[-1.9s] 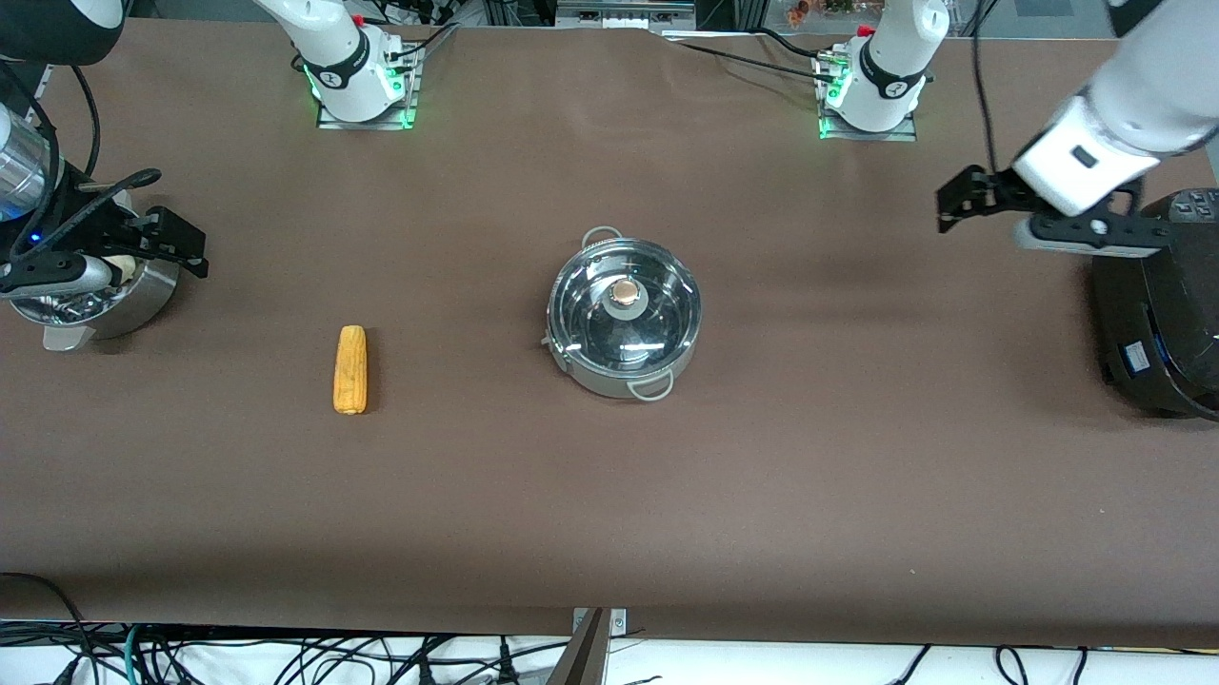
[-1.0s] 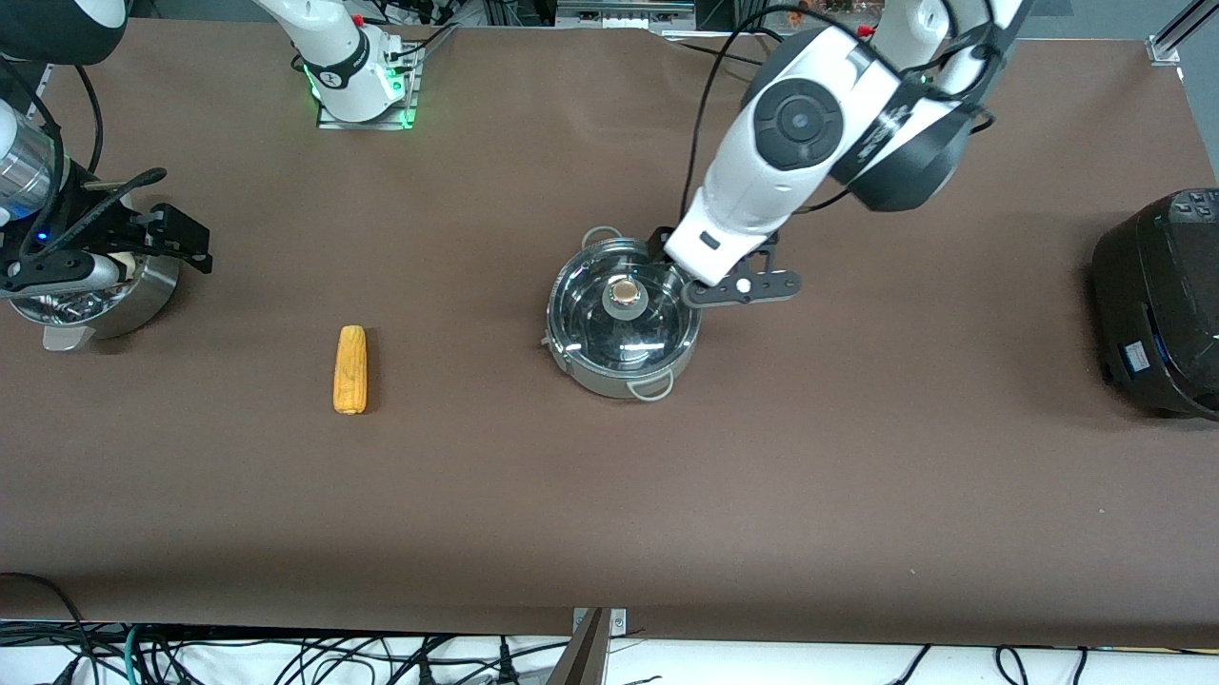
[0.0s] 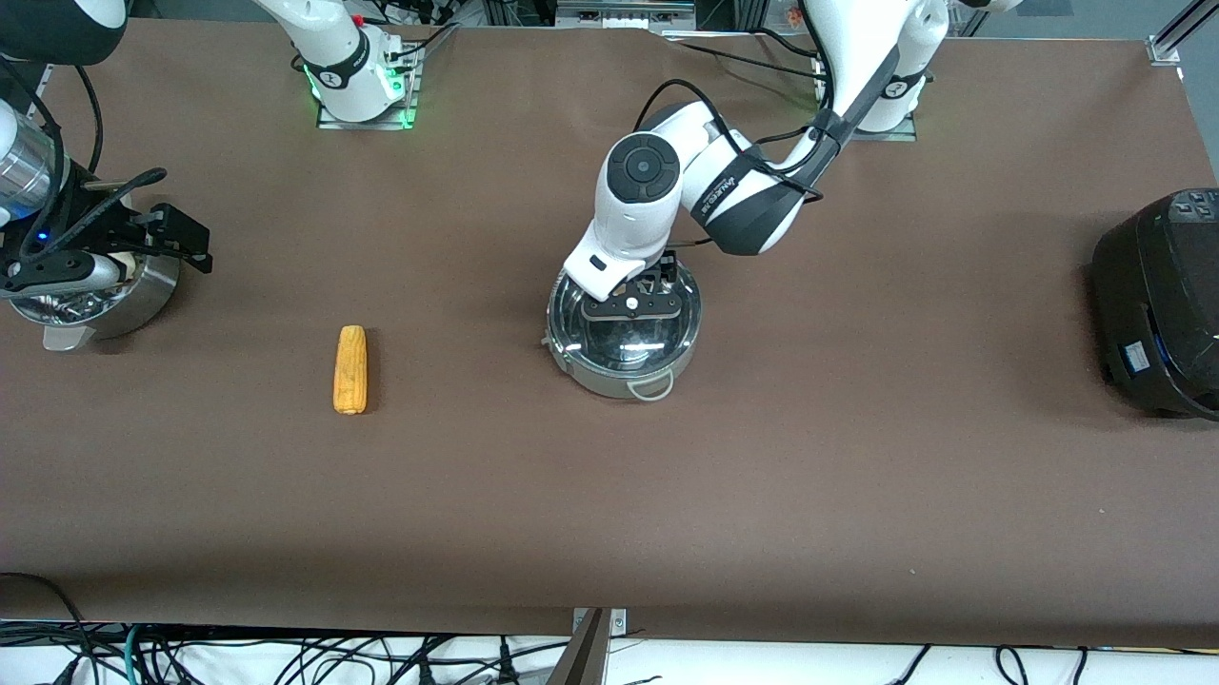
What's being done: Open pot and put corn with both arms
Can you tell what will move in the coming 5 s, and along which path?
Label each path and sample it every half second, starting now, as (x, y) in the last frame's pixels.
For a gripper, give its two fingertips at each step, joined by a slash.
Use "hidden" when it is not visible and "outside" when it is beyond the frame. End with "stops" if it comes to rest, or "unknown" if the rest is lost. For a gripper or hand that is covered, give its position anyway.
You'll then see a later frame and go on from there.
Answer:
glass pot lid with knob: (625, 304) (625, 304) (625, 304) (637, 305) (650, 306) (740, 305) (881, 307) (927, 344) (930, 358) (913, 360) (903, 362)
robot's left gripper: (590, 285)/(647, 283) (598, 294)/(655, 293) (608, 301)/(653, 301) (610, 301)/(639, 301) (619, 299)/(649, 298) (698, 292)/(733, 291) (881, 302)/(918, 310) (934, 343)/(966, 352) (910, 360)/(937, 368) (899, 351)/(937, 364) (914, 345)/(966, 362)
robot's right gripper: (127, 274)/(205, 267) (127, 274)/(205, 266) (127, 274)/(205, 266) (128, 275)/(206, 267) (129, 275)/(207, 267) (130, 275)/(208, 266) (137, 276)/(214, 268) (188, 308)/(257, 299) (261, 348)/(320, 338) (304, 348)/(354, 340) (330, 364)/(361, 359)

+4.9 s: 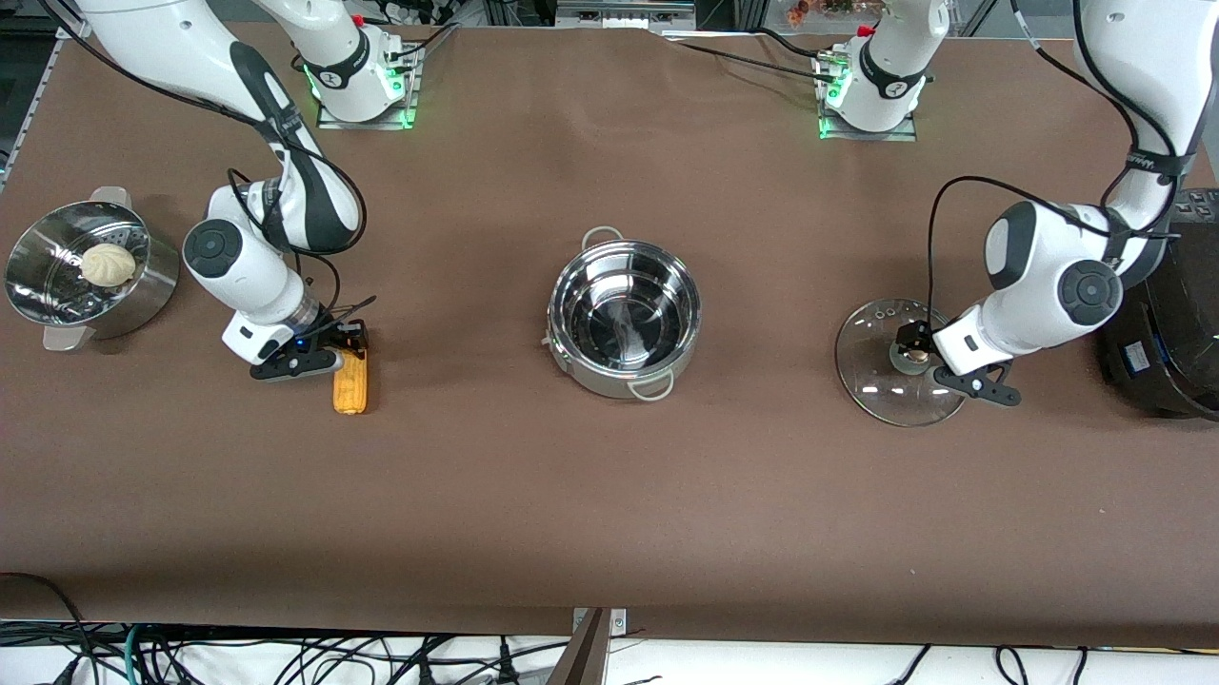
yellow corn cob: (350, 369) (348, 373) (353, 375) (397, 366) (441, 356) (559, 302) (618, 286) (618, 305) (619, 314) stops
robot's left gripper: (903, 348)/(954, 364) (966, 313)/(1028, 331) (1009, 268)/(1084, 289) (1015, 259)/(1089, 280) (1016, 259)/(1090, 281) (1013, 259)/(1087, 281) (1021, 263)/(1096, 282) (1026, 246)/(1104, 258) (1018, 241)/(1093, 250) (1016, 239)/(1091, 248) (1027, 238)/(1102, 246)
robot's right gripper: (327, 361)/(358, 355) (337, 367)/(357, 364) (335, 373)/(349, 371) (321, 381)/(335, 379) (429, 344)/(443, 344) (558, 290)/(572, 291) (625, 269)/(638, 271) (613, 296)/(625, 298) (607, 301)/(632, 305) (587, 304)/(641, 312) (531, 334)/(589, 342)

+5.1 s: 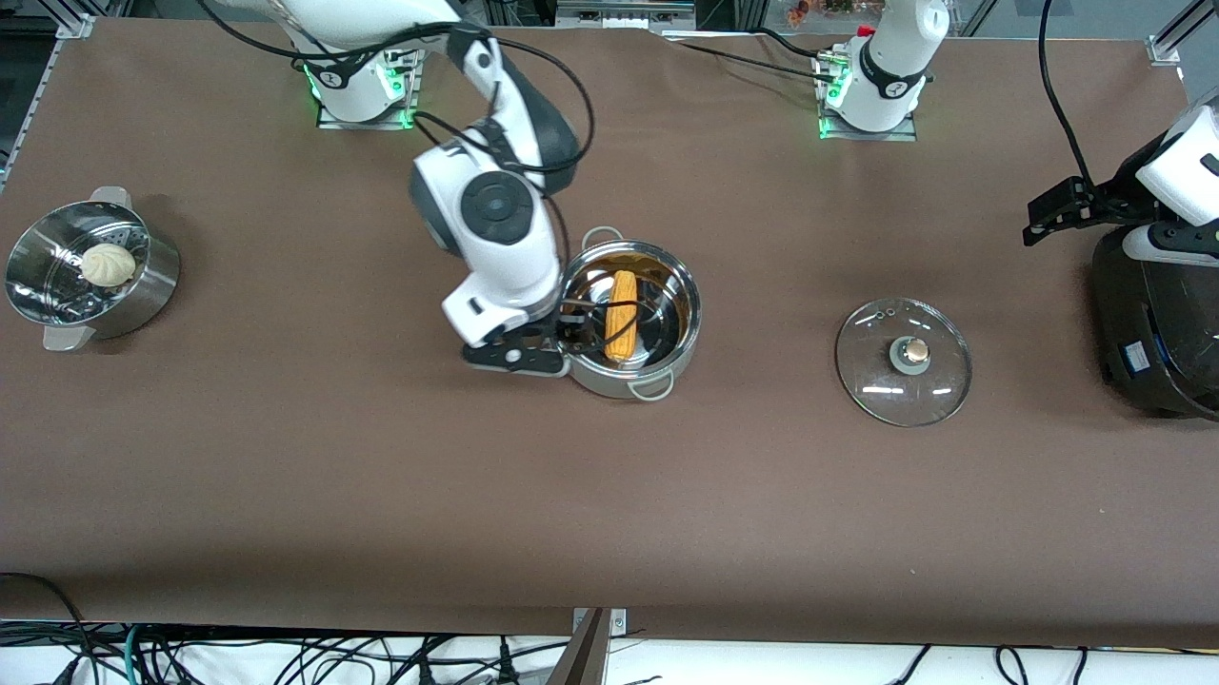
robot's right gripper: (508, 339)/(567, 347) (398, 340)/(463, 340) (230, 278)/(303, 270) (119, 215)/(198, 204) (122, 222)/(200, 211) stops

